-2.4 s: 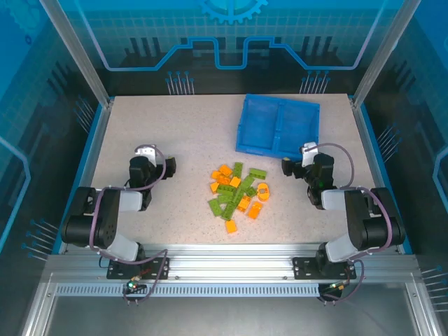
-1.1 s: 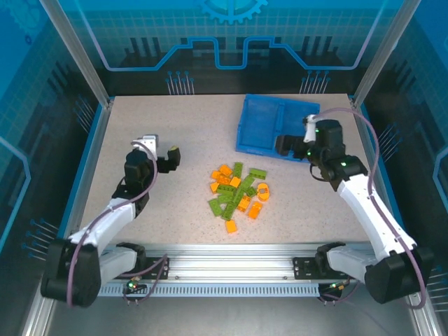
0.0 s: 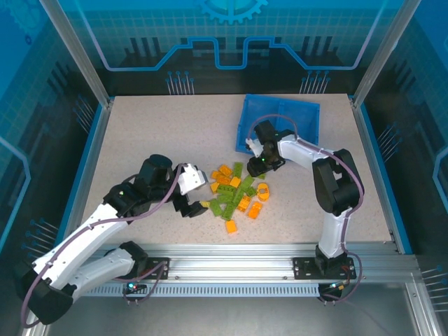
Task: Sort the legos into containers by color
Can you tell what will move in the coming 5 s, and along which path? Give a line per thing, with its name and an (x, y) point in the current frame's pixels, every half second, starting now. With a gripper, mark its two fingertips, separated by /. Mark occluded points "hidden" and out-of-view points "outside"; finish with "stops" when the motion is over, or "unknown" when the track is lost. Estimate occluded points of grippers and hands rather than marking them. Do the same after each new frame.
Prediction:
green lego brick: (258, 174) hidden (258, 174) hidden hidden (298, 143) stops
rounded orange lego piece: (263, 192) (263, 192) (263, 192) (263, 192) (263, 192) (263, 192) (263, 192) (263, 186) (263, 174) (260, 158) (257, 142)
robot's right gripper: (253, 173)/(261, 169) (251, 180)/(263, 175) (253, 176)/(260, 172) (268, 140)/(275, 139) (293, 134)/(303, 135) (288, 133)/(300, 135) (258, 191)/(272, 187) (257, 199)/(268, 196) (260, 180)/(268, 177) (251, 124)/(259, 123) (252, 130)/(263, 129)

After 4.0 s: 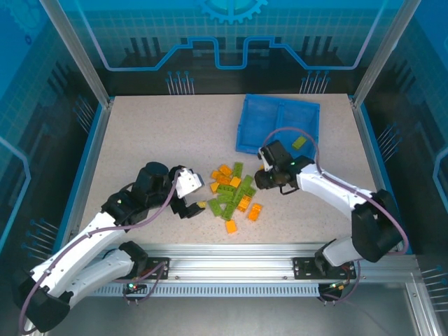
rounded orange lego piece: (263, 173) (260, 157) (257, 141) (256, 136) stops
robot's left gripper: (192, 176)/(204, 202) (191, 175)/(203, 201) (191, 175)/(203, 201) (191, 175)/(204, 201) (212, 171)/(229, 186) (245, 190)/(261, 196) (245, 190)/(257, 194) (246, 191)/(255, 194) (258, 180)/(265, 182) (303, 132)/(309, 136) (294, 129)/(304, 135)
robot's right gripper: (260, 181)/(268, 178) (251, 124)/(259, 123) (252, 131)/(263, 129) (256, 134)/(270, 132) (261, 173)/(279, 173) (288, 180)/(312, 187) (286, 181)/(310, 188) (285, 181)/(308, 188) (287, 178)/(310, 185) (303, 167)/(326, 177) (307, 168)/(331, 179)

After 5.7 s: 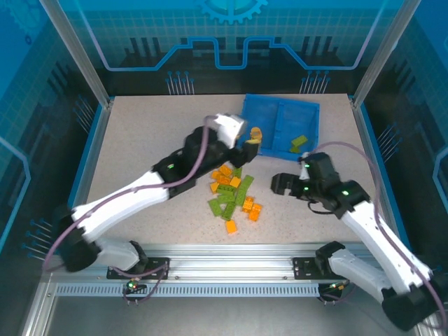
orange lego brick: (255, 212) (255, 212) hidden hidden hidden (249, 134) (247, 140) stops
orange lego brick: (248, 204) hidden hidden (249, 202) (249, 202) (249, 202) (249, 202) (249, 199) (251, 173) (253, 148) (252, 129)
robot's left gripper: (245, 132)/(258, 141) (206, 188)/(214, 217) (206, 200)/(209, 229) (205, 192)/(209, 222) (196, 184)/(205, 212) (195, 183)/(205, 211) (197, 185)/(206, 213) (199, 187)/(206, 215) (199, 187)/(206, 215) (193, 180)/(205, 207) (188, 176)/(203, 201)
robot's right gripper: (275, 183)/(298, 188) (243, 215)/(266, 212) (251, 215)/(262, 214) (259, 188)/(267, 187) (253, 120)/(260, 120) (251, 124)/(263, 124) (242, 177)/(256, 175) (243, 205)/(256, 203) (251, 201)/(258, 200) (254, 139)/(262, 139) (251, 122)/(261, 122)

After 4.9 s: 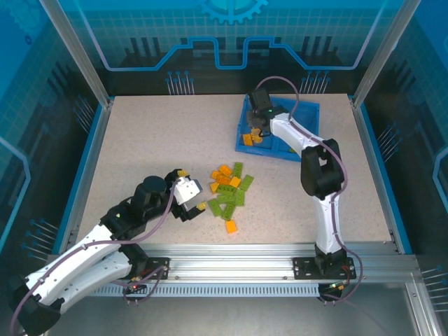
green lego brick: (215, 207) (215, 207) (215, 207) (215, 207) (215, 207) (215, 207) (226, 194) (270, 146) (291, 123) hidden (284, 130)
robot's left gripper: (189, 176)/(204, 201) (187, 175)/(203, 199) (184, 167)/(205, 170) (203, 208)/(217, 203) (208, 207)/(221, 203) (208, 210)/(219, 207) (205, 209)/(213, 207) (258, 142)/(265, 142) (291, 122)/(302, 126) (280, 123)/(294, 127) (212, 144)/(228, 154)
robot's right gripper: (253, 119)/(261, 119) (252, 122)/(262, 122) (258, 140)/(276, 138) (259, 160)/(282, 158) (259, 161)/(282, 160) (257, 164)/(280, 163) (252, 169)/(273, 166) (277, 152)/(302, 151) (294, 159)/(320, 163) (294, 160)/(320, 164) (249, 171)/(272, 170)

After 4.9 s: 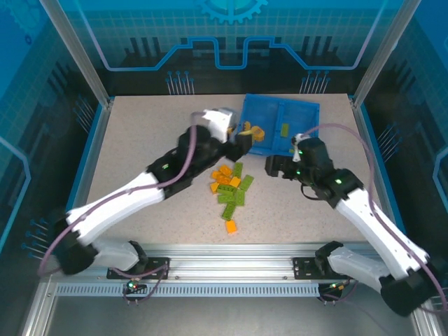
green lego brick: (229, 211) (229, 211) (231, 212) (232, 212) hidden (290, 135) (287, 145) stops
robot's left gripper: (236, 126)/(251, 133) (183, 176)/(199, 204) (189, 202)/(195, 231) (189, 201)/(195, 231) (189, 182)/(201, 211) (203, 169)/(215, 198) (198, 169)/(211, 196) (202, 172)/(224, 181) (214, 218)/(236, 220) (224, 227)/(238, 230) (224, 227)/(231, 229)
robot's right gripper: (270, 161)/(295, 163) (223, 202)/(247, 199) (219, 212)/(238, 212) (230, 207)/(238, 207) (272, 152)/(279, 153) (291, 130)/(298, 132) (290, 125)/(301, 129) (266, 150)/(281, 153) (268, 173)/(290, 176) (269, 174)/(291, 177) (265, 178)/(286, 181)

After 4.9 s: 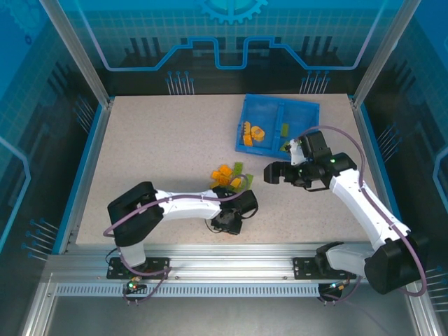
small orange lego brick: (231, 228) hidden hidden hidden (265, 125) stops
green lego brick: hidden (241, 196) (241, 196) (241, 196) (241, 196) (241, 196) (241, 196) (243, 197) (247, 199) (253, 201) hidden
robot's left gripper: (224, 228)/(232, 230) (227, 189)/(235, 189) (261, 118)/(269, 118) (259, 121)/(269, 122) (246, 122)/(258, 123) (191, 154)/(205, 168) (193, 183)/(203, 210) (196, 184)/(205, 212) (196, 184)/(205, 212) (199, 190)/(205, 220) (199, 190)/(205, 220)
robot's right gripper: (266, 177)/(288, 180) (262, 177)/(280, 179) (275, 160)/(297, 163) (278, 162)/(300, 166) (273, 163)/(294, 167) (228, 188)/(247, 183) (234, 193)/(250, 189) (237, 194)/(250, 192) (240, 194)/(251, 193) (251, 197)/(258, 196) (286, 139)/(294, 140)

